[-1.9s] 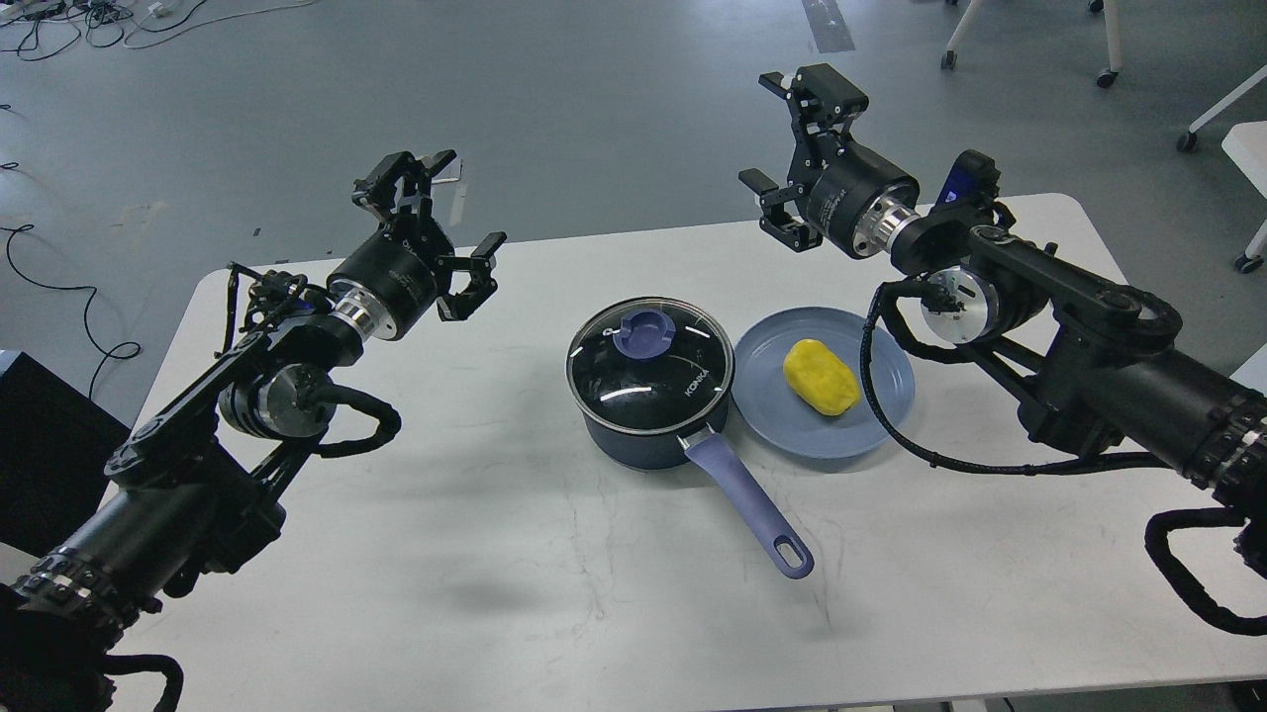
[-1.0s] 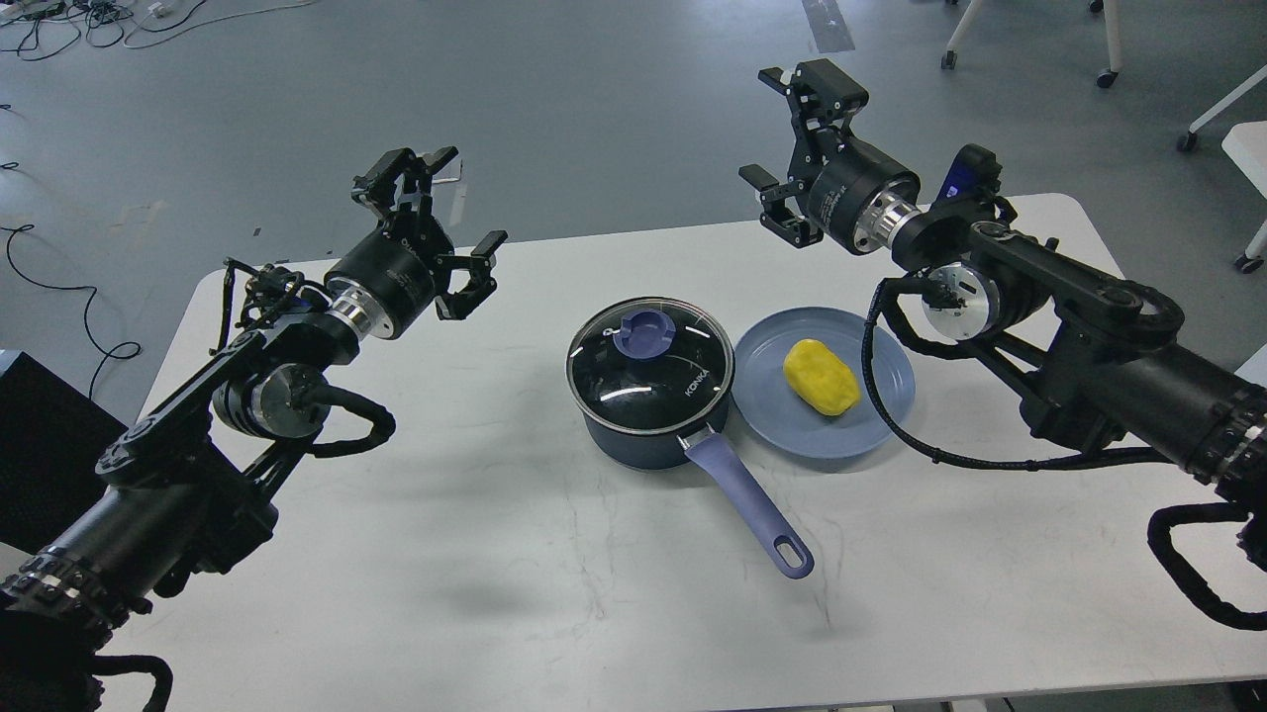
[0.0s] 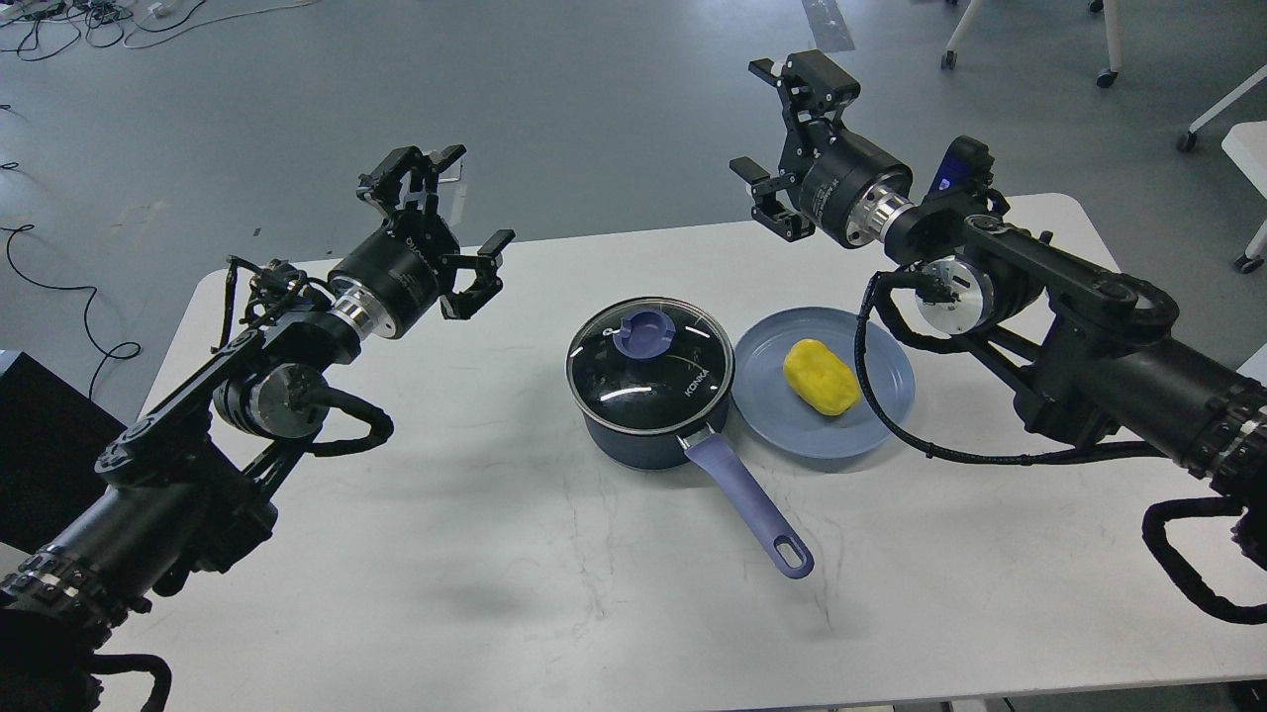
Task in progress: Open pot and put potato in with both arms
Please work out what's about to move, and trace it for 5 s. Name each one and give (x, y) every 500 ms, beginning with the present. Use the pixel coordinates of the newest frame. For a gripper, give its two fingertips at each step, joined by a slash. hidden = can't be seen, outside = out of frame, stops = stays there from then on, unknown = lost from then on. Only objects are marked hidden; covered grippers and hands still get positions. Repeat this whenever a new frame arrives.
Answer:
robot's left gripper: (459, 146)/(507, 222) (460, 138)/(509, 215) (495, 103)/(510, 179) (562, 99)/(525, 137) (632, 223)/(571, 196) (660, 249)/(599, 198) (663, 295)/(605, 245) (678, 332)/(625, 274) (679, 366)/(631, 305) (689, 368)/(641, 308) (684, 367)/(649, 320)
robot's right gripper: (749, 64)/(729, 156) (749, 67)/(729, 158) (763, 65)/(740, 156) (813, 60)/(783, 150) (852, 51)/(822, 142) (877, 51)/(845, 141) (912, 83)/(882, 169) (927, 75)/(897, 162) (941, 75)/(910, 162) (947, 81)/(917, 167) (963, 89)/(932, 175)

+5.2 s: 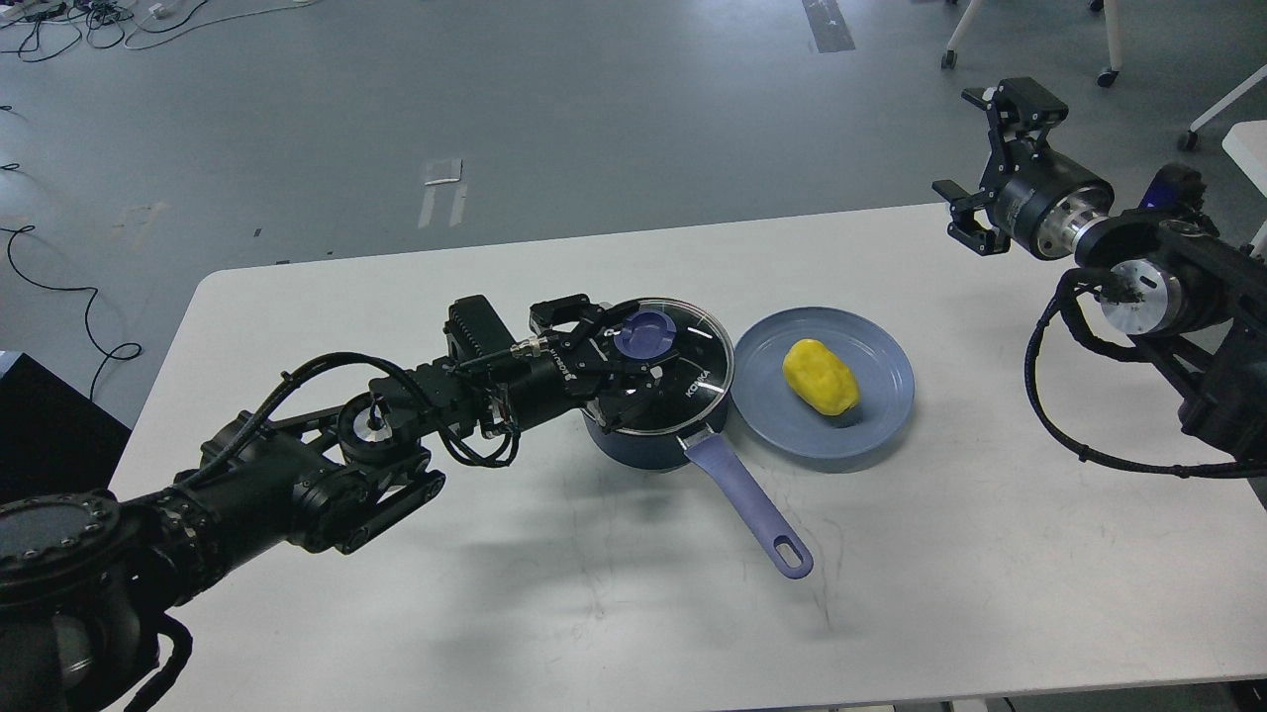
glass pot lid with blue knob: (649, 366) (649, 352) (643, 330) (534, 341) (446, 393) (434, 421) (430, 433) stops
robot's left gripper: (684, 366)/(651, 323) (686, 363)/(654, 320) (667, 321)/(633, 279) (527, 300)/(490, 261) (465, 401)/(427, 368) (459, 435)/(406, 392) (423, 239)/(361, 227) (362, 13)/(367, 93) (400, 64)/(438, 155) (399, 72)/(438, 162) (392, 77)/(432, 166)
robot's right gripper: (963, 92)/(933, 177) (965, 102)/(935, 186) (963, 102)/(933, 186) (962, 102)/(933, 186) (961, 99)/(933, 183) (968, 100)/(939, 184) (950, 89)/(923, 175) (873, 124)/(877, 202) (797, 215)/(849, 244) (769, 309)/(828, 299) (785, 371)/(841, 355)

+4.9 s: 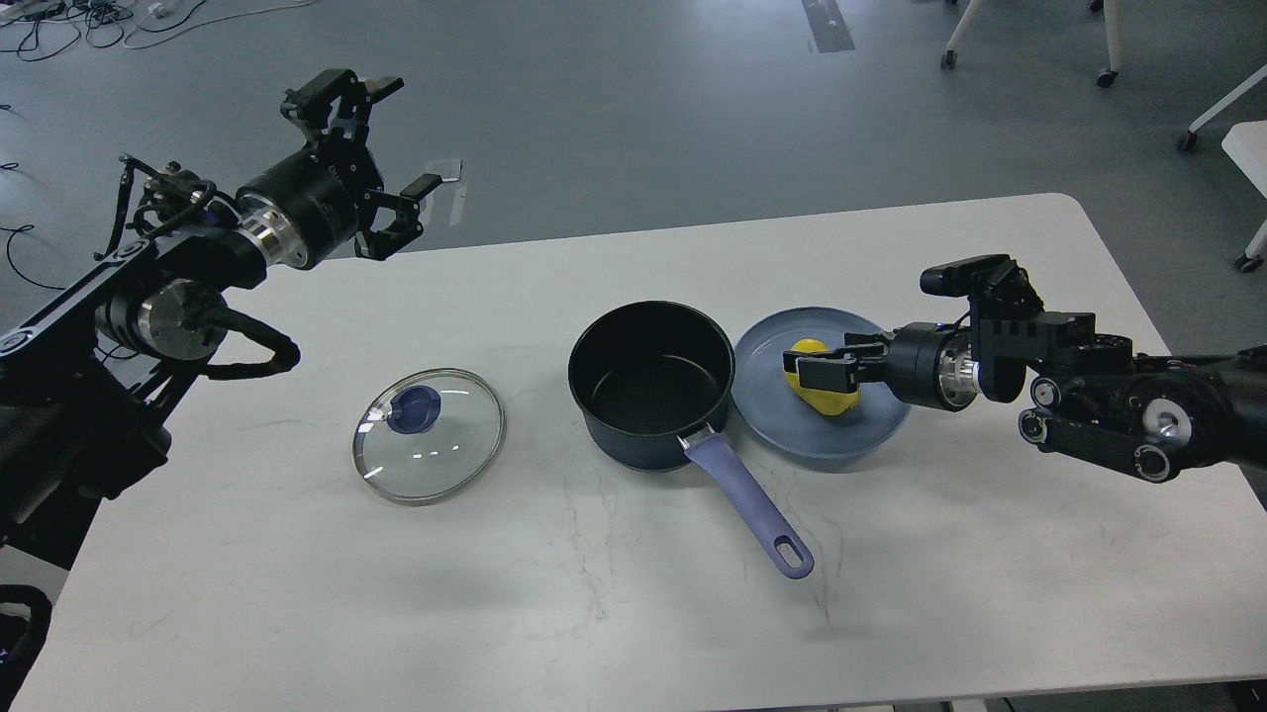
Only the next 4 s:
yellow potato: (822, 378) (820, 378) (802, 374) (839, 305) (727, 244) (672, 327) (622, 373) (628, 411) (631, 405)
robot's left gripper: (396, 78)/(436, 167) (371, 61)/(416, 150) (338, 48)/(387, 139) (344, 43)/(392, 134) (333, 38)/(383, 131) (320, 37)/(371, 130) (329, 47)/(379, 139) (402, 108)/(451, 190) (416, 158)/(465, 234)
robot's right gripper: (787, 362)/(843, 347) (795, 375)/(824, 363) (790, 369)/(790, 369) (825, 307)/(825, 307) (701, 249)/(701, 249) (646, 350)/(697, 303) (623, 296)/(682, 267) (695, 43)/(712, 125) (758, 69)/(738, 162)

